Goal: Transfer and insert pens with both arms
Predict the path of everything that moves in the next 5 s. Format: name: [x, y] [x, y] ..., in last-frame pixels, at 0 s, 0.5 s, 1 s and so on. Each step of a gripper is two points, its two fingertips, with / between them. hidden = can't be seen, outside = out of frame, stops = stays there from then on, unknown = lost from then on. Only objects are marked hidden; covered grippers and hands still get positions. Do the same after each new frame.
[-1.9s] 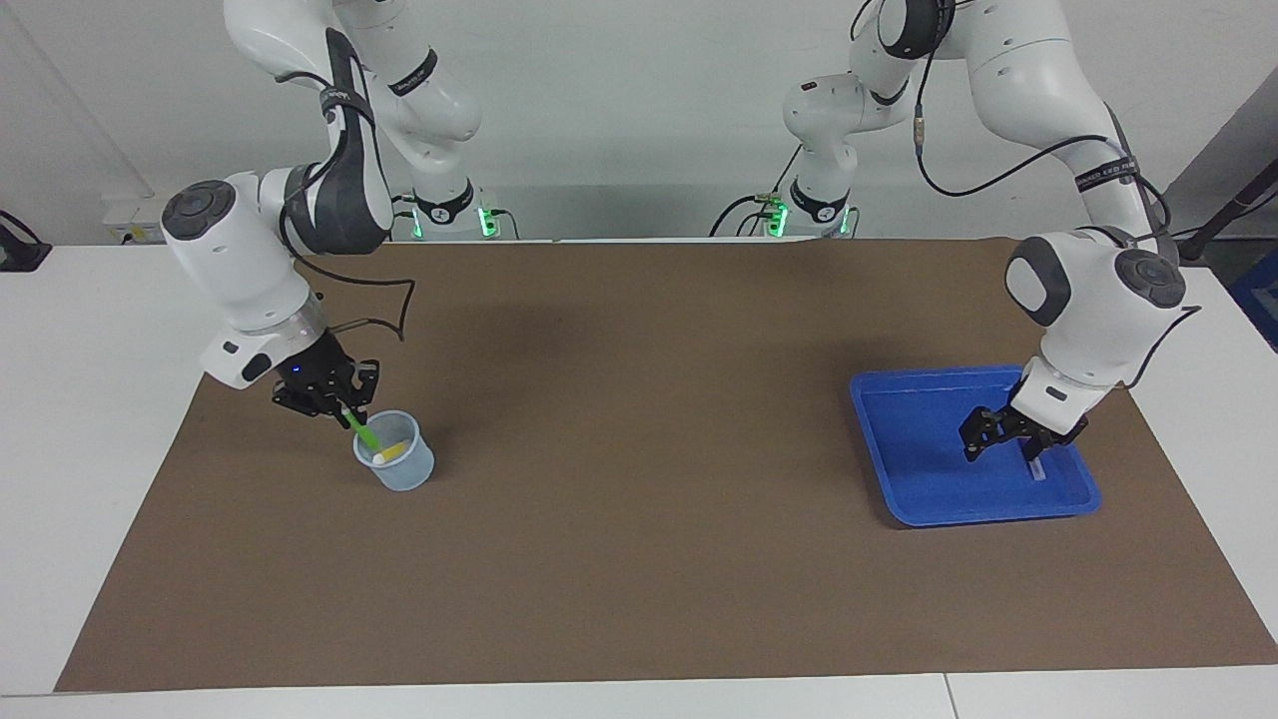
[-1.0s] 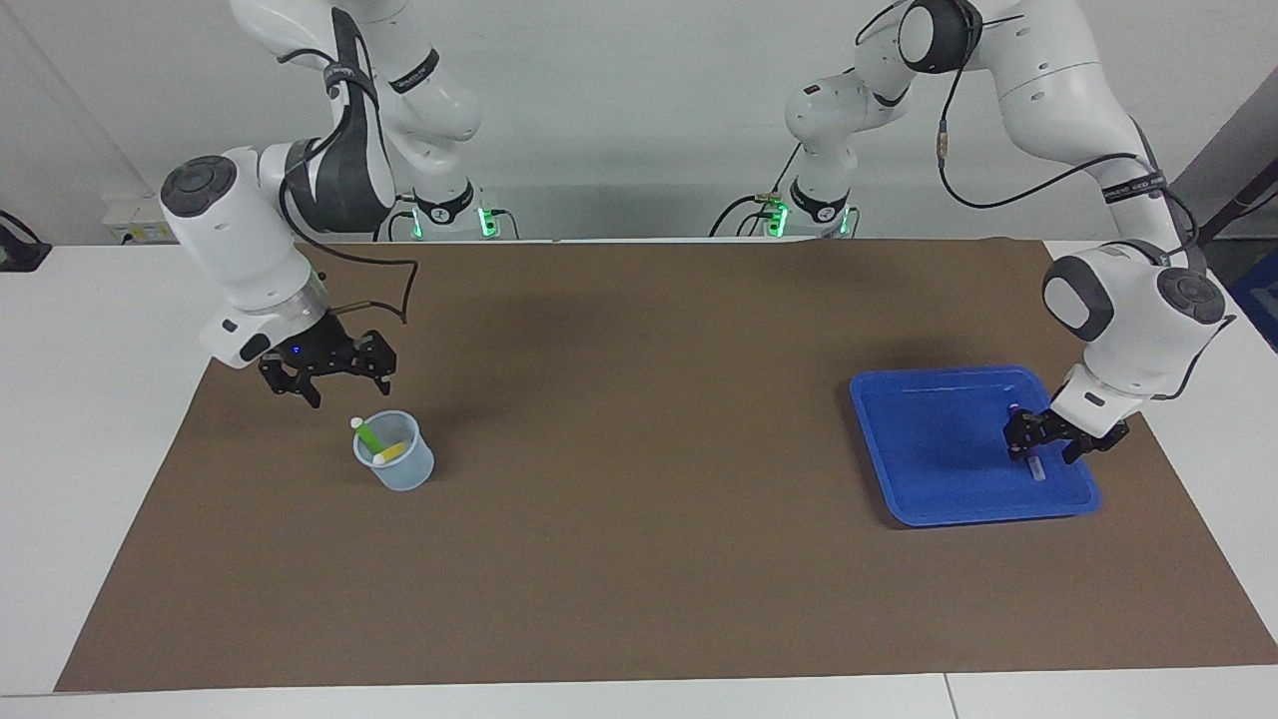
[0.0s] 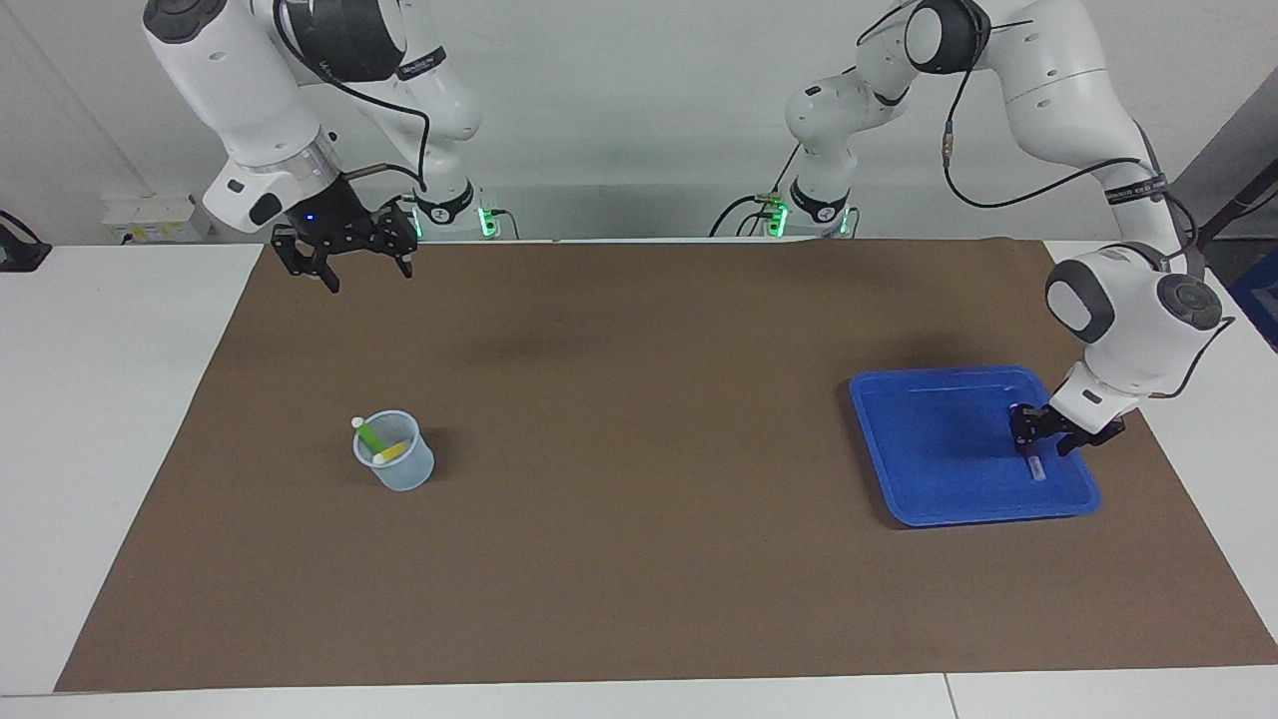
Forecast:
purple pen: [1028, 443] [1028, 443] [1028, 443] [1025, 443] [1012, 443] [969, 435] [920, 411] [854, 398] [782, 399] [720, 401] [637, 381]
robot's left gripper: [1022, 449]/[1062, 452] [1013, 449]/[1049, 452] [1017, 446]/[1047, 448] [1025, 448]/[1035, 448] [1014, 448]/[1023, 449] [968, 441]/[976, 439] [924, 413]/[930, 408] [853, 407]/[858, 401] [772, 411]/[774, 403] [698, 407]/[699, 399] [636, 392]/[636, 382]
robot's right gripper: [338, 288]/[405, 274] [352, 286]/[419, 271] [355, 283]/[421, 267] [363, 280]/[429, 264] [364, 279]/[430, 266] [365, 282]/[430, 272] [366, 283]/[431, 274] [366, 283]/[431, 274] [366, 283]/[431, 274] [424, 295]/[480, 280] [508, 315]/[561, 302]

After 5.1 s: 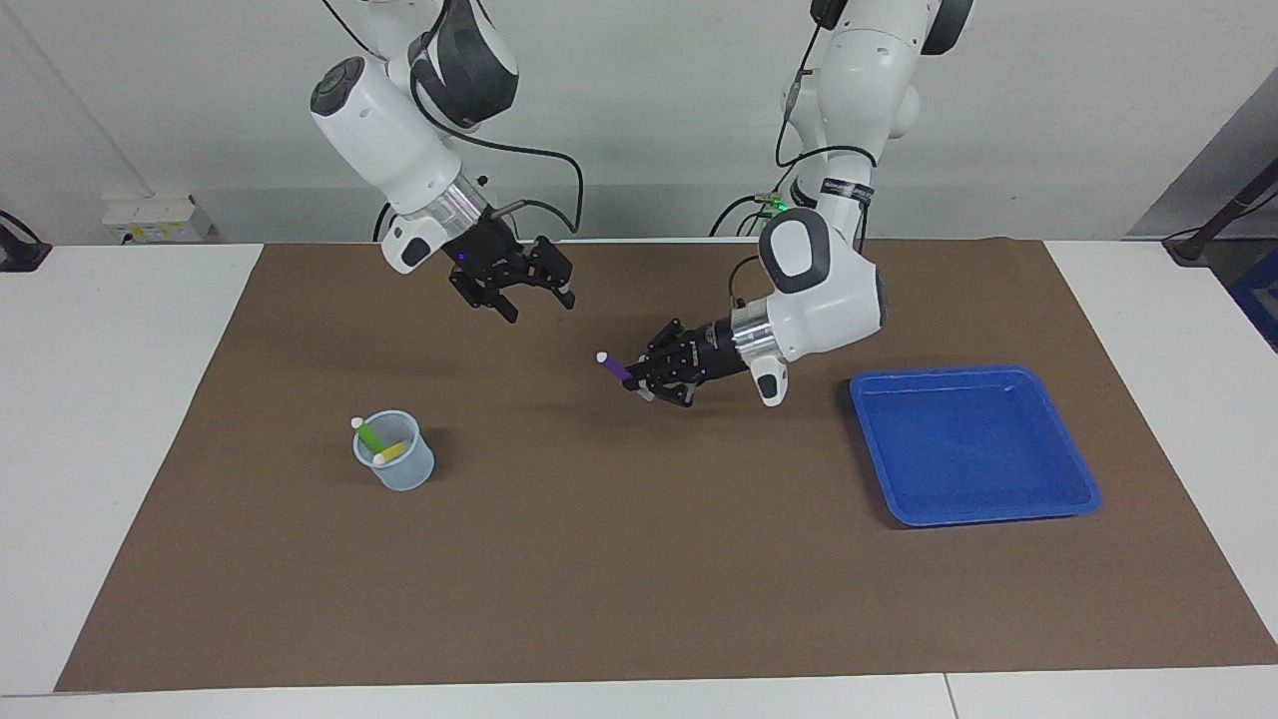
purple pen: [625, 377] [601, 360] [592, 356] [588, 357] [585, 359] [585, 359] [585, 359] [585, 359] [585, 361] [585, 363] [545, 367]
robot's left gripper: [627, 388]/[627, 379] [601, 371]/[601, 362] [591, 365]/[591, 355] [589, 367]/[589, 357] [586, 369]/[586, 360] [586, 370]/[586, 360] [587, 370]/[587, 361] [587, 370]/[587, 361] [587, 370]/[587, 359] [590, 377]/[587, 331] [618, 383]/[626, 340]
robot's right gripper: [515, 318]/[567, 304] [539, 344]/[590, 332] [551, 349]/[591, 341] [560, 349]/[588, 343] [565, 349]/[586, 344] [568, 349]/[583, 345] [569, 349]/[579, 347] [569, 349]/[579, 347] [569, 349]/[579, 347] [566, 350]/[576, 348] [534, 356]/[545, 355]

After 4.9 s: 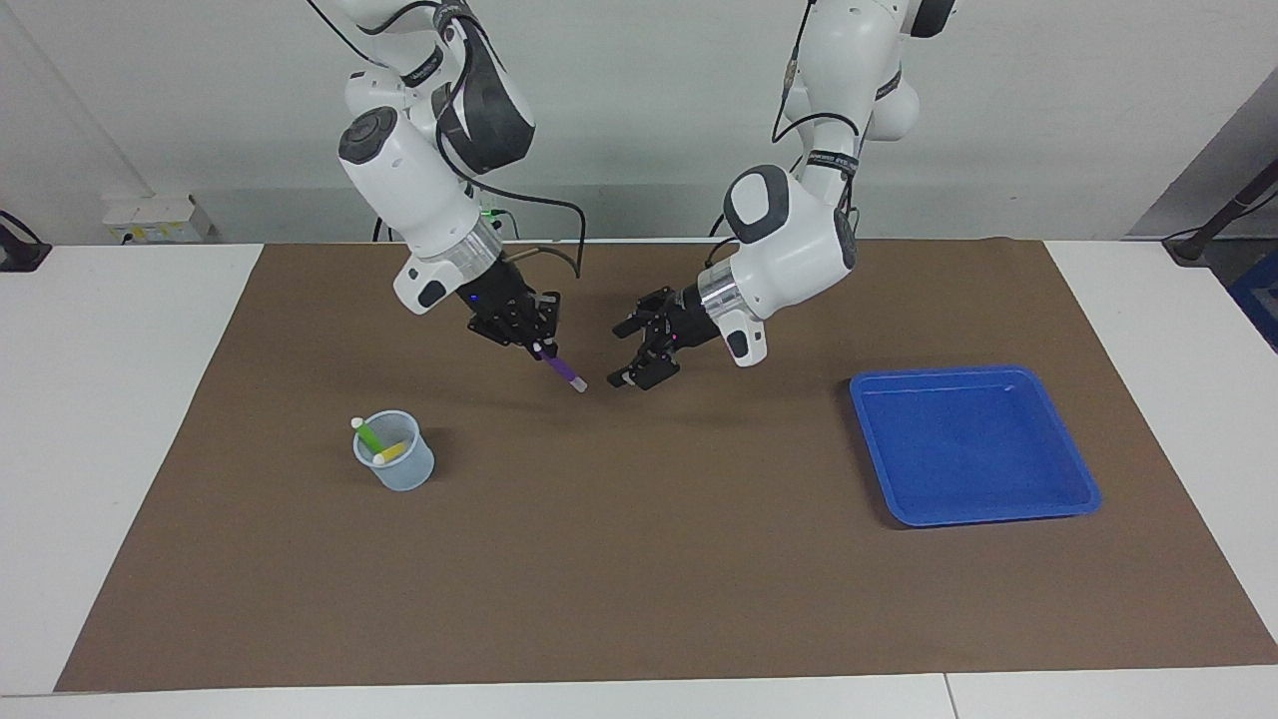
purple pen: [559, 367] [471, 367] [384, 367] [372, 385] [377, 410] [387, 419] [395, 427] [399, 433] [403, 435] [402, 435] [393, 438]
robot's left gripper: [612, 383]/[616, 338] [658, 383]/[678, 345] [701, 388]/[732, 357] [754, 401]/[787, 373] [816, 392]/[853, 368] [878, 353]/[931, 338] [936, 325]/[994, 316] [973, 293]/[1041, 295] [973, 268]/[1044, 275] [977, 262]/[1048, 269] [964, 259]/[1035, 264]
robot's right gripper: [544, 356]/[554, 354] [457, 352]/[469, 351] [368, 355]/[381, 352] [356, 377]/[369, 375] [360, 401]/[373, 398] [371, 408]/[384, 405] [378, 416]/[390, 413] [384, 423]/[396, 420] [370, 425]/[409, 416] [357, 417]/[419, 406] [343, 359]/[409, 350]

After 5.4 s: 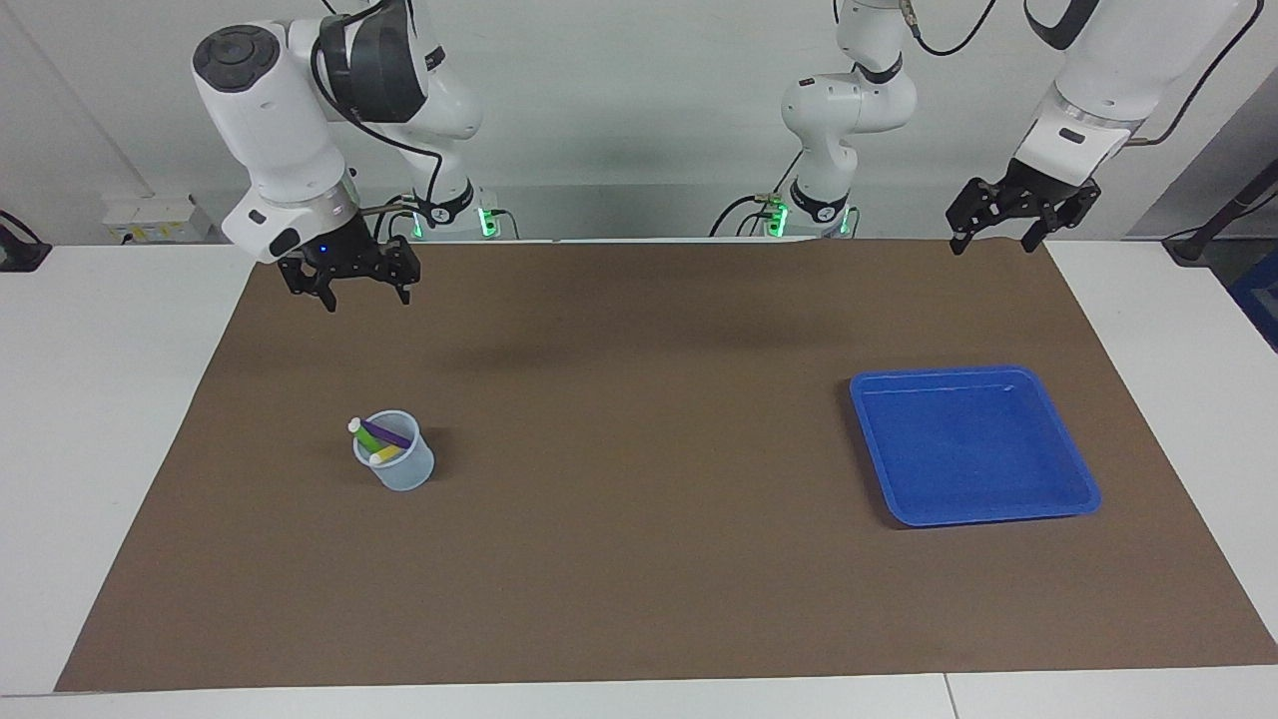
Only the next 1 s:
robot's right gripper: [336, 309]/[404, 303] [336, 253]/[404, 248] [346, 237]/[414, 231]

